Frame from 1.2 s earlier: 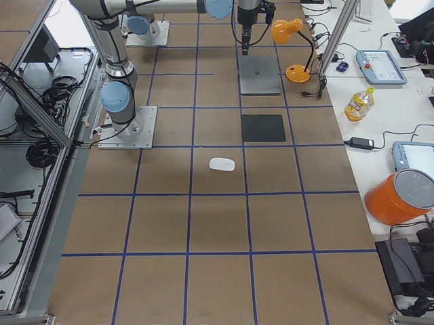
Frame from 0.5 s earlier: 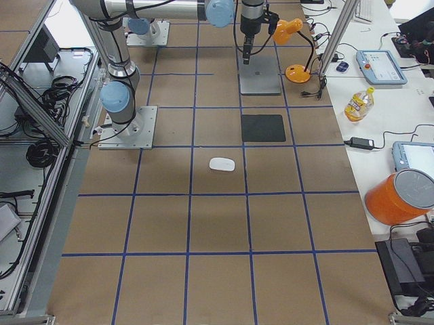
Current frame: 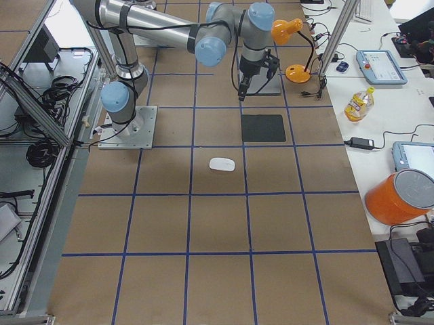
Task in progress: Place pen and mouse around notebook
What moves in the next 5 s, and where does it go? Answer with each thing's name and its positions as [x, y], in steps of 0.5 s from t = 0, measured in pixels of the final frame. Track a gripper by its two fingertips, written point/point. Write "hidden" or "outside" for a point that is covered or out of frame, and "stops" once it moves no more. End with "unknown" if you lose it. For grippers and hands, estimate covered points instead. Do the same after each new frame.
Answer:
white computer mouse: [222, 164] [222, 164] [222, 164] [222, 164] [222, 164] [222, 164] [225, 161] [239, 150] [253, 139] [264, 129] [267, 123]
pink pen: hidden hidden hidden [218, 14] [218, 12] [219, 11] [219, 14] [218, 30] [216, 46] [215, 58] hidden
right gripper: [241, 101]/[241, 97] [235, 126]/[235, 121] [229, 151]/[229, 144] [222, 175]/[223, 168] [223, 174]/[224, 166] [223, 173]/[224, 165] [228, 169]/[228, 161] [242, 157]/[242, 149] [256, 145]/[256, 138] [267, 134]/[268, 127] [272, 127]/[272, 120]
left gripper: outside outside outside [218, 15]/[218, 12] [218, 13]/[218, 10] [218, 12]/[218, 9] [218, 15]/[218, 12] [216, 30]/[218, 29] [214, 45]/[218, 45] [215, 59]/[220, 59] [220, 67]/[225, 67]

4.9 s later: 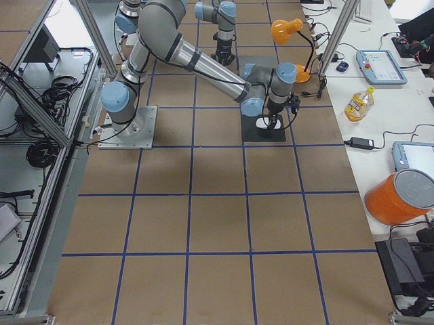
right gripper: [272, 128]/[272, 121] [270, 123]/[270, 117] [268, 119]/[268, 112] [257, 96]/[257, 91] [245, 72]/[245, 68] [238, 63]/[238, 59] stops

